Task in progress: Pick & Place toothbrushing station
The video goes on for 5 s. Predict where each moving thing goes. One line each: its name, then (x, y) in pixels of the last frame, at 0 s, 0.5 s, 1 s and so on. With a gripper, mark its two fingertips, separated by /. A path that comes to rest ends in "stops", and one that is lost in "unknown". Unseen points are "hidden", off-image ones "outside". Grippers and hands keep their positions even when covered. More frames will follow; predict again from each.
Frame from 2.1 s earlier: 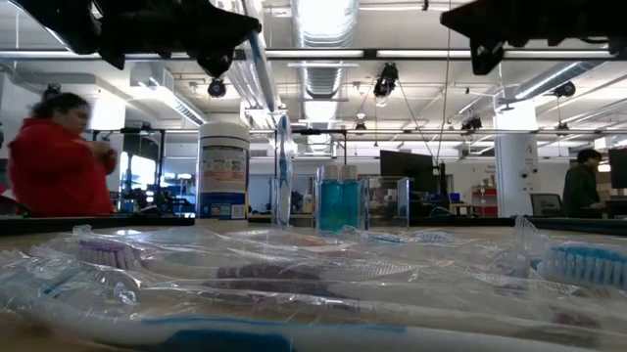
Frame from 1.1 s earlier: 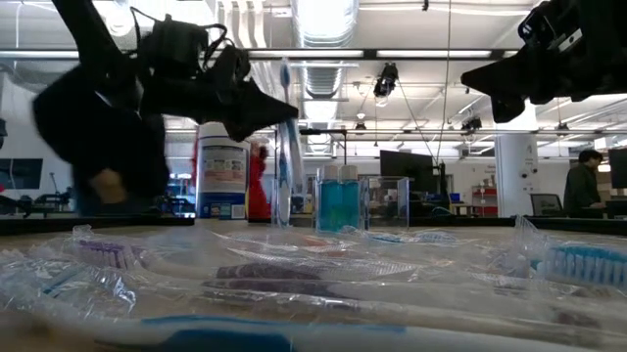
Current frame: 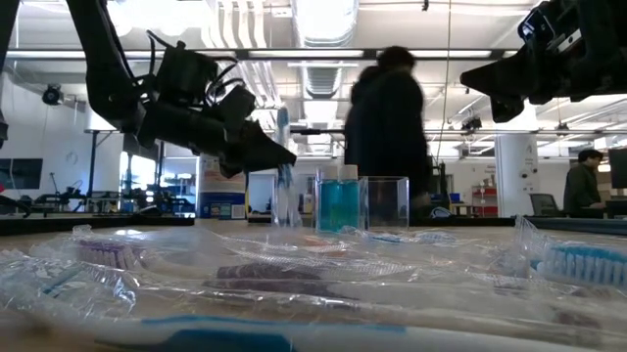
wrapped blue and white toothbrush: (287, 166) (287, 166) (279, 169) (275, 170) (275, 170) (275, 170) (275, 170) (275, 170) (275, 170) (288, 164) (299, 161)
robot's left gripper: (289, 160)/(291, 157) (291, 138)/(293, 130) (259, 72)/(258, 62) (239, 52)/(237, 44) (218, 87)/(216, 85) (216, 117)/(210, 103) (233, 136)/(230, 122) (251, 145)/(250, 134) (263, 154)/(265, 147) (280, 139)/(280, 138) (296, 135)/(297, 135)

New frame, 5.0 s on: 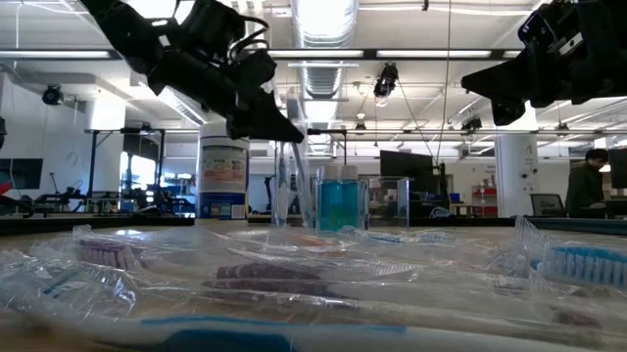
wrapped blue and white toothbrush: (300, 160) (295, 165) (295, 166) (292, 167) (291, 167) (286, 168) (282, 169) (278, 170) stops
robot's left gripper: (295, 137)/(296, 137) (291, 144)/(292, 143) (290, 144)/(292, 143) (290, 141)/(295, 139) (294, 135)/(298, 133) (291, 140)/(295, 136) (305, 113)/(308, 111) (293, 69)/(295, 66) (200, 19)/(199, 18) (162, 60)/(162, 60) (152, 86)/(152, 86)
robot's right gripper: (460, 83)/(460, 83) (460, 83)/(460, 83) (460, 83)/(460, 83) (460, 83)/(460, 83) (460, 83)/(460, 83) (460, 83)/(460, 83) (460, 83)/(460, 83) (460, 84)/(460, 84) (460, 84)/(460, 84) (461, 89)/(461, 89) (494, 85)/(494, 85)

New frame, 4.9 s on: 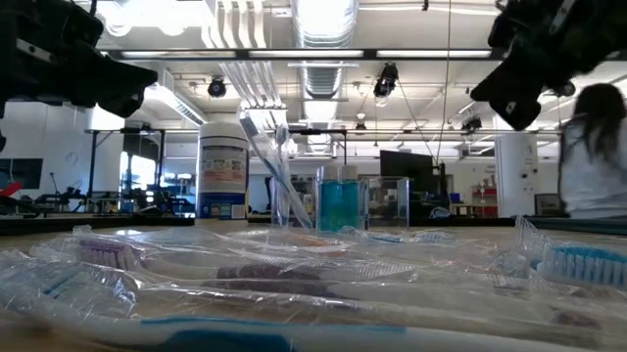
wrapped blue and white toothbrush: (544, 246) (544, 246) (544, 246) (544, 246) (544, 246) (550, 242) (547, 191) (504, 104) (446, 51) (419, 17) (397, 19)
robot's left gripper: (153, 85)/(153, 85) (154, 88)/(153, 87) (153, 91)/(152, 90) (153, 90)/(152, 89) (152, 90)/(152, 89) (152, 90)/(152, 89) (152, 90)/(152, 90) (153, 89)/(152, 88) (164, 82)/(164, 82) (168, 98)/(167, 98) (192, 68)/(190, 66)
robot's right gripper: (473, 96)/(473, 96) (567, 30)/(567, 30) (620, 50)/(589, 88) outside/(593, 204) outside/(625, 260) outside outside (530, 38)/(530, 40) (462, 6)/(461, 6) (422, 17)/(422, 17) (410, 13)/(410, 13)

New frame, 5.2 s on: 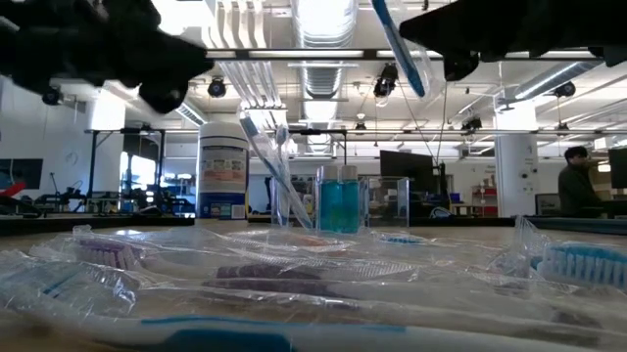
wrapped blue and white toothbrush: (387, 23) (366, 11) (333, 18) (331, 10) (292, 20) (262, 28) (269, 31) (271, 34) (283, 33) (302, 30) (369, 25)
robot's left gripper: (213, 58)/(207, 47) (300, 14)/outside (331, 4)/outside outside (288, 3)/(288, 1) (279, 5)/(278, 3) (283, 6)/(283, 4) (286, 13)/(286, 11) (284, 20)/(283, 18) (282, 26)/(278, 14) (211, 2)/outside
robot's right gripper: (398, 30)/(398, 31) (369, 16)/(369, 16) (343, 20)/(343, 20) (339, 22)/(339, 22) (342, 19)/(342, 27) outside/(337, 5) outside outside outside outside outside

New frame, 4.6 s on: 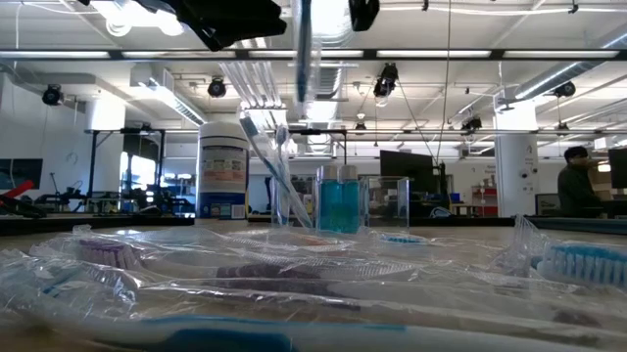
wrapped blue and white toothbrush: (306, 29) (385, 23) (413, 37) (414, 53) (409, 59) (406, 64) (398, 82) (386, 121) (376, 155) (376, 166) (366, 174)
robot's left gripper: (277, 24)/(272, 10) (193, 15)/(187, 4) (140, 52)/(140, 52) (133, 83)/(133, 83) (120, 32)/(120, 32) (160, 97)/(160, 97) (160, 109)/(159, 109) stops
robot's right gripper: outside outside (403, 1)/(403, 2) (402, 9)/(402, 10) (397, 24)/(397, 24) (396, 23)/(396, 23) (387, 45)/(387, 45) (356, 92)/(357, 93) (355, 131)/(356, 132) (355, 134)/(359, 138) (366, 86)/(372, 94)

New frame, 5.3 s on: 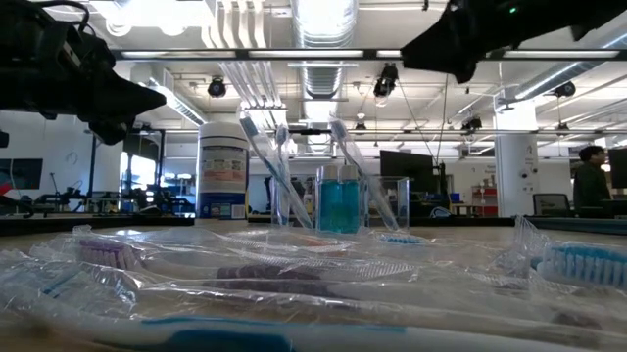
wrapped blue and white toothbrush: (519, 258) (519, 258) (519, 258) (519, 258) (519, 258) (519, 258) (519, 258) (480, 183) (413, 120) (345, 57) (304, 18)
robot's left gripper: (160, 111)/(159, 110) (159, 110)/(159, 109) (159, 110)/(158, 109) (154, 106)/(153, 105) (152, 106)/(152, 104) (152, 109)/(151, 107) (152, 109)/(151, 107) (152, 109)/(151, 108) (154, 99)/(153, 98) (155, 66)/(154, 66) (154, 49)/(153, 48)
robot's right gripper: (400, 53)/(401, 64) (466, 40)/(456, 56) (561, 108)/(541, 129) (585, 170)/(561, 182) (597, 209)/(567, 213) outside/(618, 289) outside (523, 200)/(521, 200) (349, 24)/(348, 26) (306, 50)/(307, 51) (303, 35)/(303, 36)

